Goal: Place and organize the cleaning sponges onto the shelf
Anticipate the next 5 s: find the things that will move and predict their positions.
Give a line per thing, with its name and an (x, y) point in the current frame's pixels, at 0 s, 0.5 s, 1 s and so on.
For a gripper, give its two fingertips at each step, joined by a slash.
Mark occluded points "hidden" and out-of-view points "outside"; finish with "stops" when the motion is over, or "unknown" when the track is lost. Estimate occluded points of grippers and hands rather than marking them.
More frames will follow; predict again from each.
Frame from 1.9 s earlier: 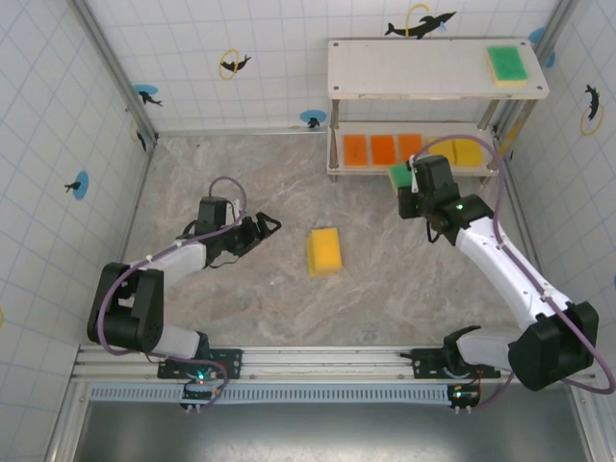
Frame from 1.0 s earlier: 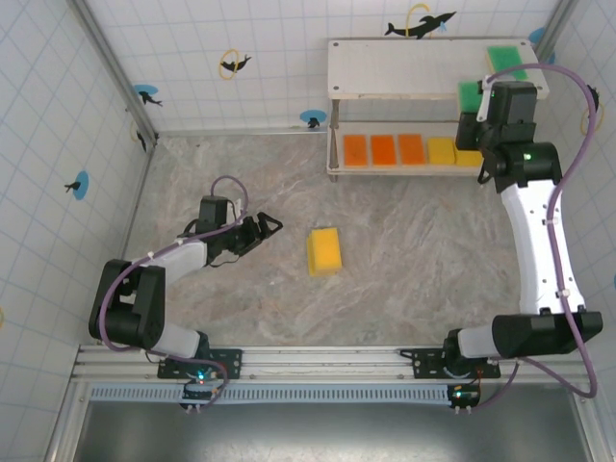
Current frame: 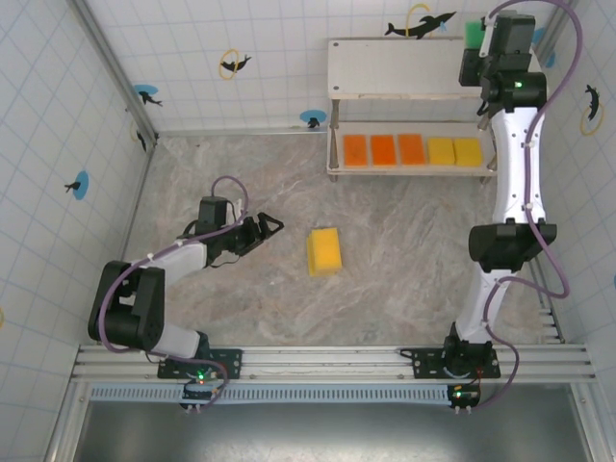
green-topped sponge: (481, 42) (476, 54) (471, 66) stops
robot's left gripper: (263, 239)/(282, 226) (262, 242)/(281, 228) (262, 241)/(281, 228) (262, 241)/(281, 228) (262, 242)/(281, 228) (262, 242)/(281, 228) (262, 242)/(281, 228) (262, 242)/(281, 229) (268, 248)/(286, 235) (293, 255)/(309, 245) (311, 273)/(327, 263)
robot's right gripper: (470, 60)/(495, 60) (460, 78)/(484, 78) (457, 78)/(485, 79) (456, 76)/(485, 78) (456, 76)/(486, 78) (458, 78)/(490, 77) (454, 80)/(494, 78) (457, 77)/(503, 78) (383, 167)/(419, 167) (355, 239)/(387, 238) (357, 246)/(389, 244)

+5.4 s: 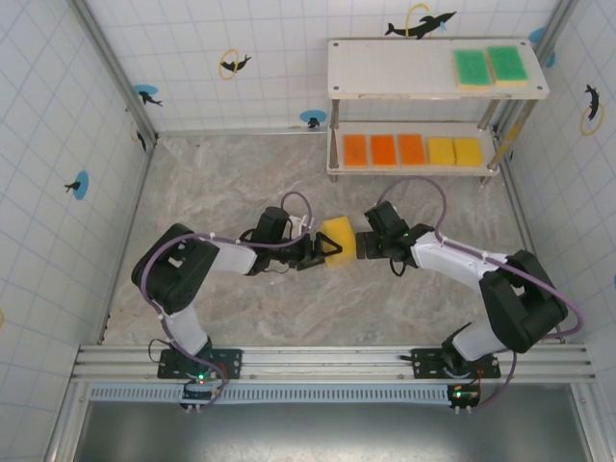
yellow sponge: (340, 238) (350, 232) (356, 228) (362, 225) (364, 223) (364, 223) (364, 223) (364, 223) (364, 223) (365, 219) (370, 198)
yellow sponge: (337, 243) (347, 236) (353, 231) (360, 228) stops
yellow sponge: (334, 247) (344, 240) (349, 235) (355, 230) stops
robot's left gripper: (325, 260)/(340, 250) (332, 253)/(348, 243) (338, 249)/(352, 238) (347, 245)/(360, 234) (348, 241)/(361, 232) (326, 234)/(339, 227) (303, 232)/(318, 224) (303, 233)/(317, 224) stops
robot's right gripper: (361, 244)/(394, 242) (372, 244)/(405, 243) (379, 241)/(412, 241) (385, 237)/(419, 238) (378, 237)/(410, 237) (365, 236)/(396, 231) (354, 236)/(384, 226) (356, 238)/(383, 228) (358, 239)/(381, 230) (360, 238)/(380, 230) (362, 232)/(382, 224)

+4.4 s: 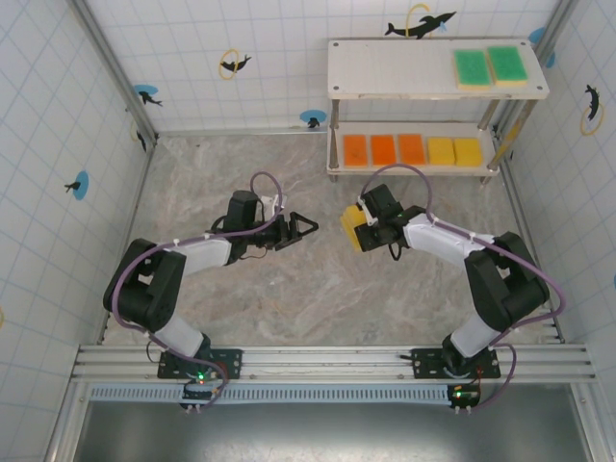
yellow sponge: (364, 223) (369, 202) (375, 182) (380, 161) (407, 111) (427, 73) (436, 51) (435, 54) (433, 58) (431, 65) (430, 69)
robot's right gripper: (360, 238)/(380, 231) (361, 233)/(381, 225) (363, 219)/(383, 212) (377, 182)/(400, 175) (400, 138)/(425, 132) (418, 99)/(445, 96) (422, 77)/(448, 75) (421, 81)/(447, 81) stops

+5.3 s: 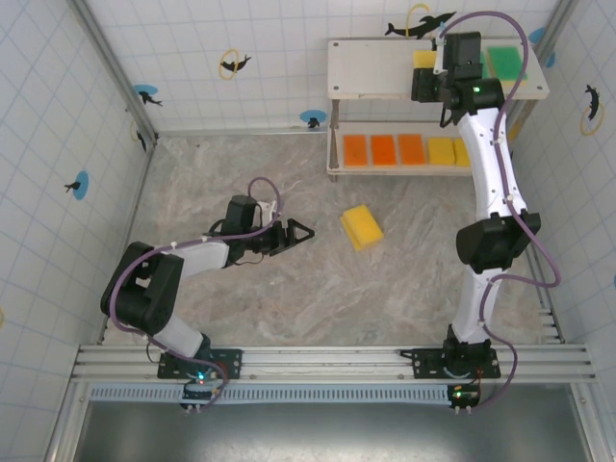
robot's right gripper: (417, 82)/(448, 81) (416, 82)/(449, 81) (417, 82)/(450, 81) (426, 78)/(464, 77) (421, 113)/(464, 110) (389, 169)/(426, 163) (358, 221)/(391, 212) (348, 240)/(379, 230) (350, 239)/(381, 228) stops

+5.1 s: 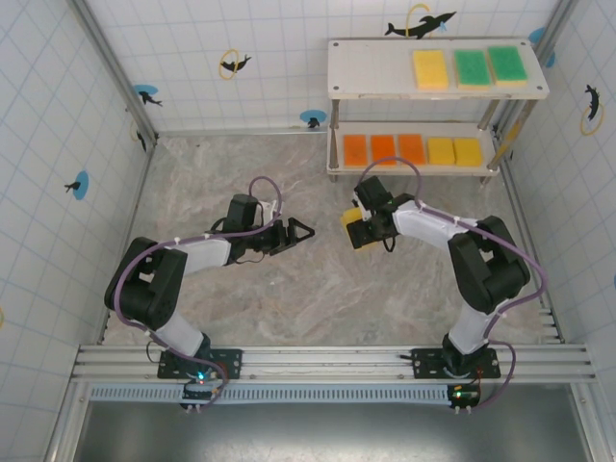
yellow sponge: (363, 226) (361, 225) (362, 220) (362, 215) (364, 204) (372, 172) (379, 141) (397, 93) (407, 54) (404, 44) (403, 50)
robot's right gripper: (354, 239)/(380, 230) (355, 239)/(377, 231) (358, 236)/(375, 231) (359, 232)/(375, 227) (361, 224)/(377, 220) (364, 199)/(381, 195) (375, 164)/(394, 160) (391, 119)/(414, 115) (399, 79)/(423, 76) (393, 71)/(415, 70) (392, 76)/(413, 77)

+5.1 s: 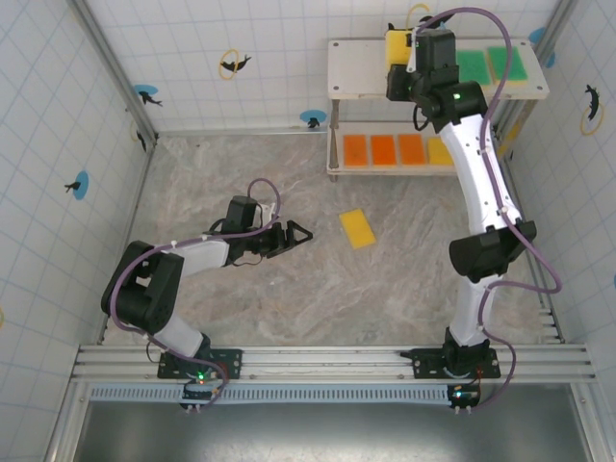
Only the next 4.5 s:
yellow sponge: (402, 51) (398, 55) (397, 55) (397, 55) (396, 54) (395, 55) (393, 64) stops

